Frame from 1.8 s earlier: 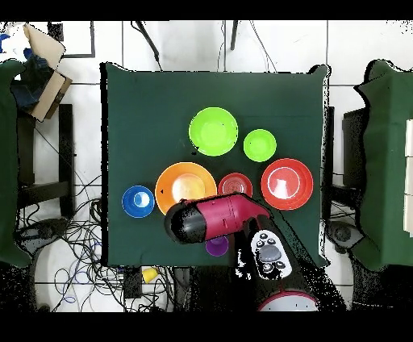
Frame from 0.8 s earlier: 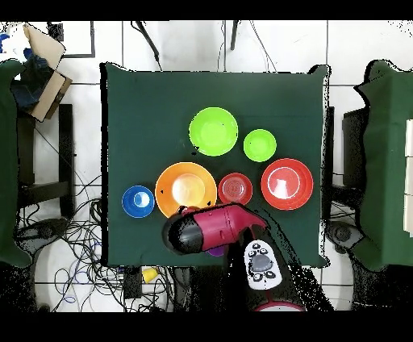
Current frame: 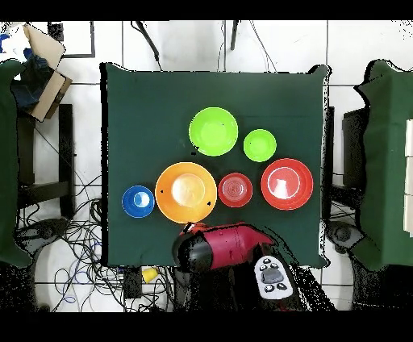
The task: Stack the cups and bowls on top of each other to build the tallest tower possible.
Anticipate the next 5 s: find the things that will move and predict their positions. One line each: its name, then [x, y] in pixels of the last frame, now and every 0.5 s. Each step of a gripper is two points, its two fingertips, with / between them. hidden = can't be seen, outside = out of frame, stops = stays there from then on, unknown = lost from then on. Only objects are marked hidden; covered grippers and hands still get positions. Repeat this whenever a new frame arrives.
gripper: [198, 226]/[210, 231] [199, 234]/[211, 239] [198, 238]/[209, 242] [198, 241]/[209, 245] [198, 242]/[209, 246] [198, 243]/[209, 247] [199, 248]/[210, 251] [199, 247]/[211, 250] [200, 247]/[211, 251] [207, 249]/[207, 249] [210, 249]/[210, 249]

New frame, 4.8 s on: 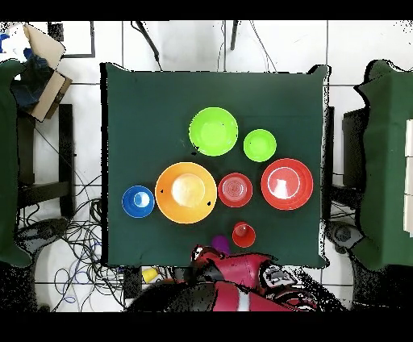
purple cup: [221, 248] [223, 250] hidden [210, 242] [210, 210] [208, 180] [204, 159] [204, 155] [201, 158] [199, 159] [199, 155]
large green bowl: [214, 132] [214, 132] [214, 132] [214, 132] [214, 132] [214, 132] [215, 123] stops
gripper: [208, 248]/[208, 248] [213, 252]/[213, 252] [206, 252]/[206, 252] [196, 232]/[196, 232] [199, 200]/[199, 200] [199, 168]/[199, 168] [195, 148]/[195, 148] [196, 145]/[196, 145] [193, 150]/[193, 150] [189, 151]/[189, 151] [190, 147]/[190, 147]

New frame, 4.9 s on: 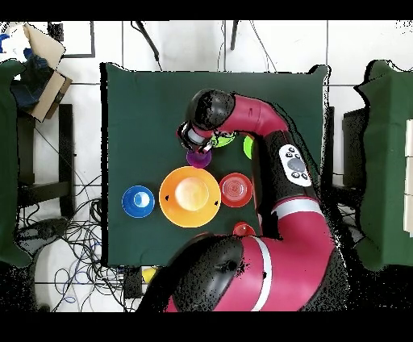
purple cup: [199, 156] [199, 150] [197, 141] [194, 139] [193, 139] [195, 141] [197, 142] [199, 141] [203, 138] [210, 135] [213, 137]
gripper: [190, 148]/[190, 148] [191, 141]/[191, 141] [190, 128]/[190, 128] [187, 125]/[187, 125] [186, 129]/[186, 129] [188, 129]/[188, 129] [189, 132]/[189, 132] [191, 132]/[191, 132] [196, 126]/[196, 126] [203, 125]/[203, 125] [204, 127]/[204, 127]

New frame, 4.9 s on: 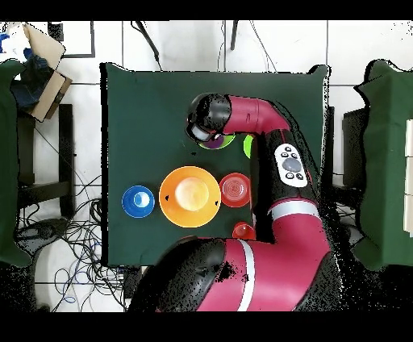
gripper: [204, 127]/[204, 127] [207, 128]/[207, 128] [207, 128]/[207, 128] [206, 129]/[206, 129] [207, 127]/[207, 127] [207, 125]/[207, 125] [208, 126]/[208, 126] [207, 126]/[207, 126] [206, 125]/[206, 125] [203, 123]/[206, 126] [197, 118]/[206, 127]

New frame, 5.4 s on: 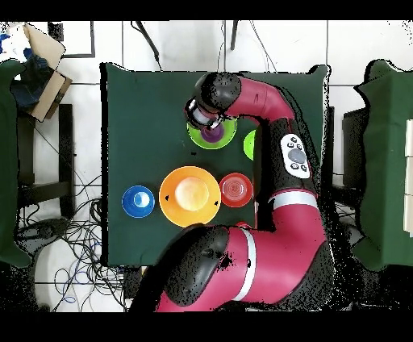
gripper: [193, 115]/[202, 124] [188, 110]/[198, 118] [188, 108]/[199, 116] [183, 115]/[194, 124] [149, 135]/[161, 143] [119, 138]/[132, 146] [114, 141]/[125, 149] [120, 154]/[131, 161] [127, 162]/[138, 168] [131, 170]/[141, 176] [135, 180]/[144, 187]

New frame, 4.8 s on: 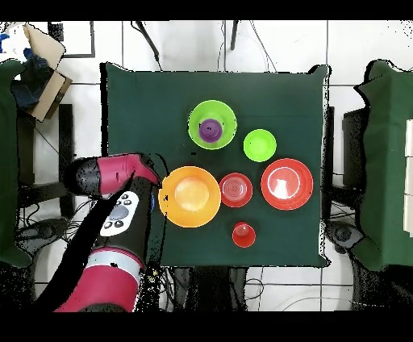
small blue bowl: [138, 201] hidden hidden hidden hidden hidden [156, 173] [197, 150] [224, 124] [223, 103] [216, 106]
gripper: [133, 174]/[143, 181] [135, 185]/[144, 192] [128, 187]/[137, 195] [121, 191]/[126, 195] [128, 189]/[128, 189] [132, 185]/[132, 185] [149, 162]/[149, 162] [193, 132]/[193, 132] [221, 105]/[221, 105] [211, 87]/[211, 87] [205, 93]/[205, 93]

